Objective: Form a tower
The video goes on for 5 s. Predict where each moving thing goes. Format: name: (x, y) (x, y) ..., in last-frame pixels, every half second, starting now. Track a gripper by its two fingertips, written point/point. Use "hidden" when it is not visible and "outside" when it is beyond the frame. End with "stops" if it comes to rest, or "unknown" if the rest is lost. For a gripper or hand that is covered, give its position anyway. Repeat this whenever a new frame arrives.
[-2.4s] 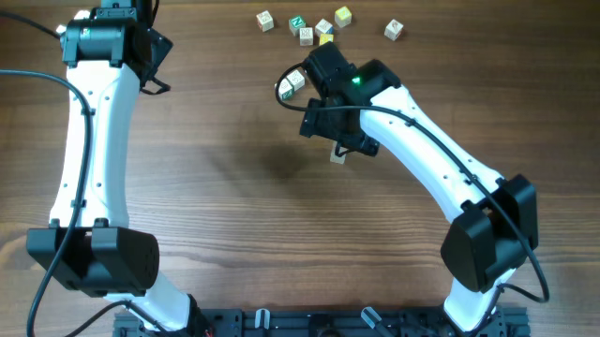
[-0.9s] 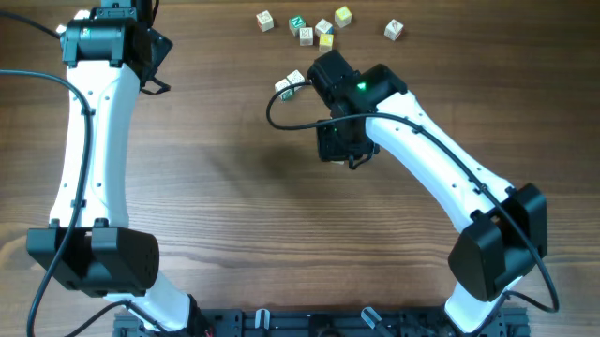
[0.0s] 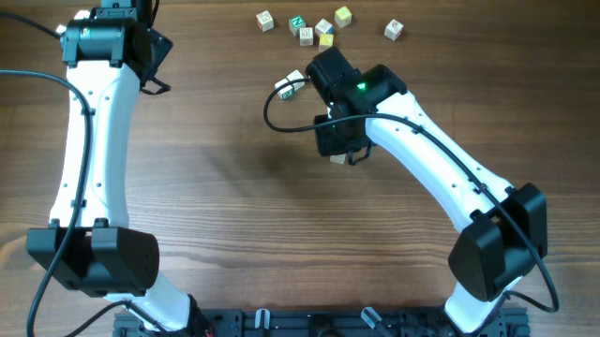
robot's right gripper: (337, 145)/(337, 145) (308, 127)/(309, 127) (314, 110)/(315, 110) (324, 126)/(324, 126) (326, 130)/(327, 130) (327, 130)/(327, 130) (328, 132)/(328, 132) (325, 127)/(325, 127) (327, 127)/(327, 127) (328, 129)/(328, 129) (310, 87)/(310, 87)

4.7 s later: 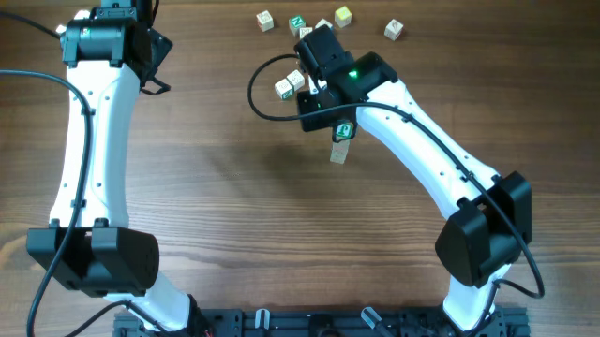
robot's left gripper: (114, 96)/(145, 53) (114, 96)/(145, 53) (114, 95)/(145, 53) (114, 96)/(145, 53) (114, 96)/(145, 53) (114, 96)/(145, 53) (114, 96)/(145, 53) (114, 95)/(145, 52) (214, 72)/(264, 57) (246, 64)/(290, 64) (311, 117)/(351, 143)
robot's right gripper: (314, 116)/(315, 116) (389, 75)/(389, 75) (378, 160)/(379, 160) (359, 164)/(359, 164) (352, 158)/(352, 158) (348, 158)/(348, 158) (357, 162)/(357, 162) (398, 156)/(417, 180) (413, 153)/(443, 184) (422, 165)/(435, 177) (414, 167)/(439, 189)

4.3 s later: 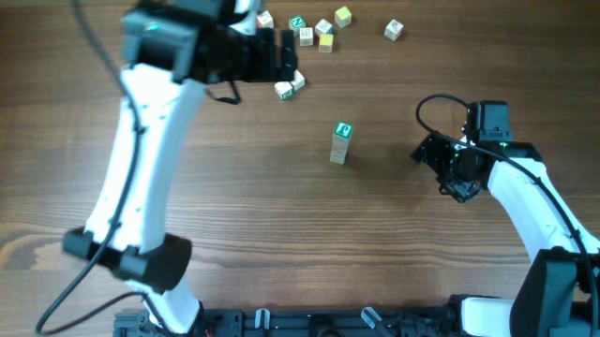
robot's left gripper: (238, 64)/(292, 60) (294, 92)/(339, 114) (322, 108)/(361, 133) (325, 127)/(364, 148) (332, 130)/(372, 152) (328, 135)/(362, 152) (331, 139)/(357, 151) (333, 140)/(354, 150) (334, 142)/(351, 150) (334, 143)/(350, 150) (325, 140)/(358, 154)
robot's right gripper: (413, 154)/(442, 183) (415, 164)/(438, 186) (415, 167)/(440, 189) stops

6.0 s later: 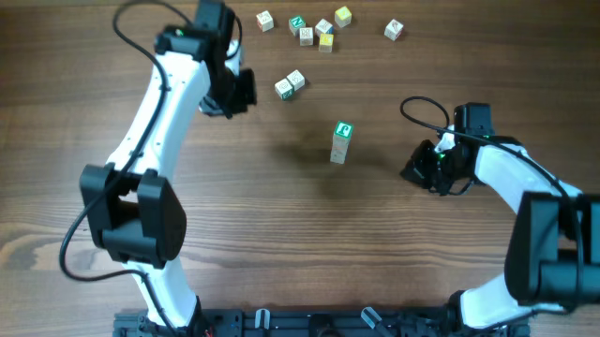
robot's left gripper: (245, 107)/(245, 107) (292, 131)/(292, 131) (305, 127)/(305, 127) (327, 144)/(327, 144) (331, 151)/(331, 151) (331, 154)/(331, 154) (330, 157)/(330, 157) (330, 159)/(330, 159) (334, 163)/(334, 163) (254, 138)/(254, 138) (148, 127)/(198, 101)
robot's right gripper: (403, 173)/(403, 174) (372, 161)/(372, 161) (376, 162)/(379, 166) (377, 158)/(381, 164) (377, 158)/(381, 164) (377, 158)/(382, 164) (378, 158)/(382, 164) (378, 159)/(382, 164) (378, 159)/(382, 164) (442, 105)/(442, 105) (495, 111)/(557, 118)

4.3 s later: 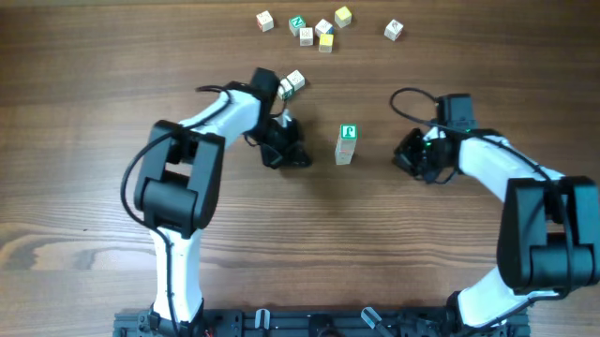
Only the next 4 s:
robot's left gripper: (307, 163)/(307, 163) (196, 100)/(199, 99) (147, 130)/(197, 103) (148, 129)/(198, 102) (148, 129)/(198, 102) (148, 129)/(198, 102) (139, 152)/(190, 135) (137, 186)/(182, 172) (143, 184)/(190, 175)
robot's right gripper: (398, 159)/(398, 159) (489, 89)/(498, 91) (480, 158)/(538, 170) (488, 140)/(571, 123) (438, 169)/(498, 157) (428, 175)/(479, 167) stops

